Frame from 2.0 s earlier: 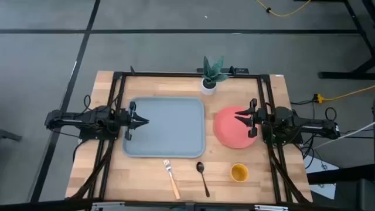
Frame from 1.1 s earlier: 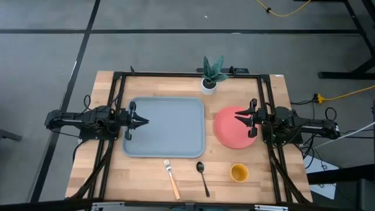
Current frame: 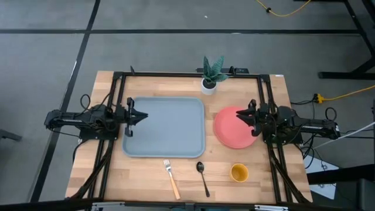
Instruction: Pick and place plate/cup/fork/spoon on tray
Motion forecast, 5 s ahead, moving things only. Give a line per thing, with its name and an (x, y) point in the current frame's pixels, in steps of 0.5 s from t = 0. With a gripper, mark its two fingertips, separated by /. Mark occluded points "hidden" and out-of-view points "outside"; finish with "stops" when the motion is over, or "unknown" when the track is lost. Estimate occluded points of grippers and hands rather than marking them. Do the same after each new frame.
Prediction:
robot's right gripper: (237, 115)/(237, 112) (242, 121)/(241, 117) (240, 92)/(242, 88) (258, 66)/(262, 65) (242, 75)/(245, 73) (241, 88)/(244, 86) (240, 101)/(242, 99) (238, 103)/(240, 102) (238, 106)/(239, 105) (237, 110)/(238, 108) (236, 112)/(237, 110)

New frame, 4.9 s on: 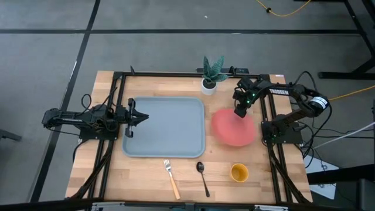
pink plate: (233, 127) (231, 128) (230, 127) (228, 125) (222, 123) (212, 121) (202, 118) (182, 122) (170, 123) stops
robot's right gripper: (236, 113)/(238, 111) (236, 111)/(237, 109) (237, 111)/(237, 111) (236, 109)/(236, 109) (239, 99)/(239, 99) (236, 97)/(236, 97) (214, 98)/(214, 98) (192, 103)/(192, 103) (178, 104)/(178, 104) (172, 103)/(172, 102) (171, 105)/(171, 104)

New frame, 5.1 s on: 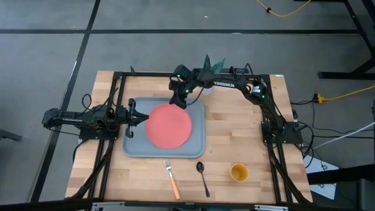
robot's right gripper: (170, 103)/(170, 103) (169, 104)/(169, 104) (179, 122)/(179, 122) (176, 116)/(176, 115) (174, 123)/(174, 122) (171, 127)/(171, 127) (166, 131)/(166, 130) (170, 122)/(170, 122) (167, 128)/(167, 128) (163, 126)/(163, 126) (166, 127)/(166, 126)

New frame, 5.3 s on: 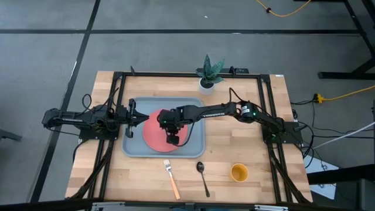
robot's right gripper: (168, 131)/(168, 131) (172, 133)/(172, 133) (170, 134)/(170, 133) (167, 133)/(167, 133) (166, 127)/(166, 127) (165, 123)/(165, 122) (200, 135)/(200, 134) (215, 136)/(215, 135) (241, 146)/(241, 145) (244, 154)/(244, 153) (238, 156)/(238, 153)

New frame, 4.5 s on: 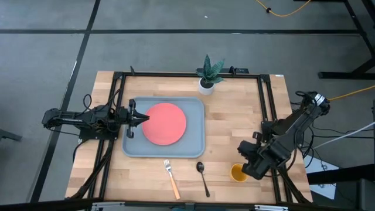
yellow cup: (239, 172) (239, 172) (239, 172) (239, 172) (239, 172) (239, 172) (239, 172) (239, 172) (223, 151) (203, 123) (199, 114)
robot's right gripper: (244, 154)/(244, 153) (238, 156)/(238, 153) (236, 162)/(236, 156) (234, 168)/(234, 161) (236, 168)/(236, 162) (238, 168)/(238, 162) (237, 168)/(237, 162) (238, 167)/(238, 162) (231, 162)/(231, 161) (203, 111)/(203, 111) (193, 91)/(193, 91)

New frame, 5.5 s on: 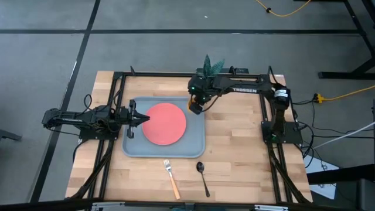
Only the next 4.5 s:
yellow cup: (195, 105) (195, 109) stops
robot's right gripper: (197, 101)/(197, 101) (198, 106)/(198, 105) (197, 106)/(197, 106) (195, 110)/(196, 109) (197, 110)/(197, 109) (198, 107)/(198, 107) (197, 108)/(198, 106) (196, 102)/(198, 98) (194, 116)/(196, 112) (209, 151)/(212, 148)

